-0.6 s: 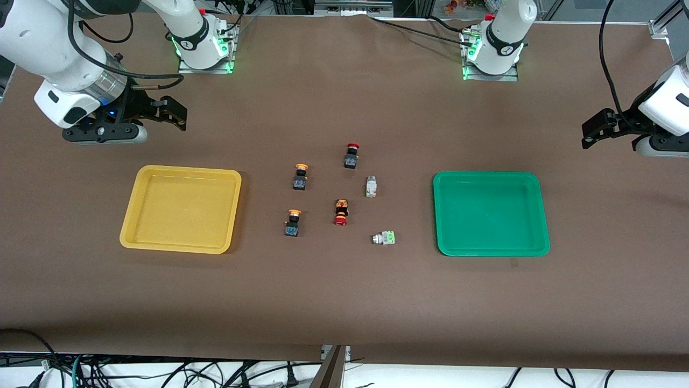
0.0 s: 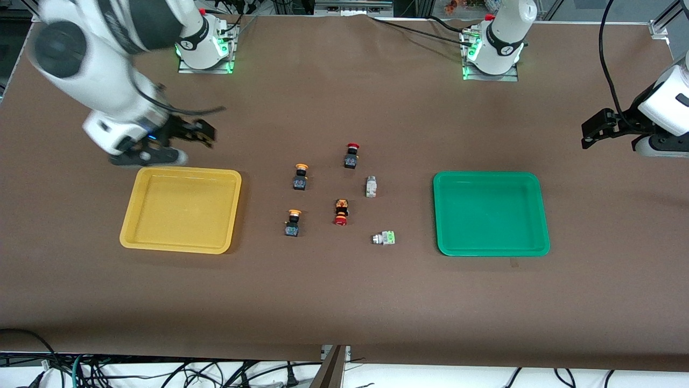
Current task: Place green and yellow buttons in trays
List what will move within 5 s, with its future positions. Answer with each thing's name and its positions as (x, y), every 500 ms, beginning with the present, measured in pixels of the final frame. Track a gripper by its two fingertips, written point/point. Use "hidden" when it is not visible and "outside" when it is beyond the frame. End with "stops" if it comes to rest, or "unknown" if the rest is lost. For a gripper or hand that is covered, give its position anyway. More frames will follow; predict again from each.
yellow-capped black button: (293, 223) (293, 223) (293, 223) (285, 218) (277, 213) hidden hidden (191, 206) (191, 206) hidden hidden
robot's left gripper: (584, 145)/(630, 146) (556, 156)/(597, 159) (485, 213)/(520, 222) (402, 238)/(432, 250) (373, 233)/(401, 241) (367, 233)/(394, 240) (371, 235)/(397, 242) (380, 243)/(401, 248) (444, 233)/(469, 238) (470, 223)/(500, 231) (398, 204)/(429, 206)
robot's right gripper: (170, 146)/(208, 145) (271, 196)/(300, 198) (282, 220)/(309, 223) (287, 225)/(300, 226) (227, 217)/(241, 216) (182, 206)/(200, 203) (209, 196)/(236, 193) (287, 172)/(312, 175) (297, 174)/(317, 176) (279, 181)/(288, 181) (209, 196)/(219, 195)

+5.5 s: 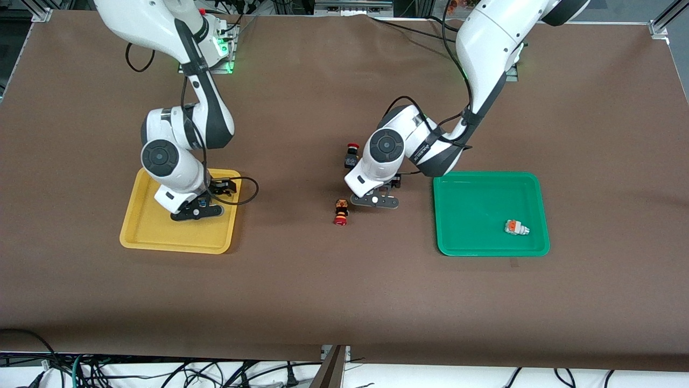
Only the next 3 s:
robot's left gripper: (358, 183)/(386, 186) (368, 191)/(384, 193) (400, 197)/(411, 198) (466, 206)/(479, 210) (483, 199)/(519, 208) (565, 169)/(613, 170) (575, 141)/(616, 139)
robot's right gripper: (199, 197)/(228, 193) (194, 173)/(228, 170) (156, 137)/(194, 132) (149, 138)/(188, 134) (141, 139)/(181, 135) (126, 140)/(166, 138) (117, 142)/(159, 137)

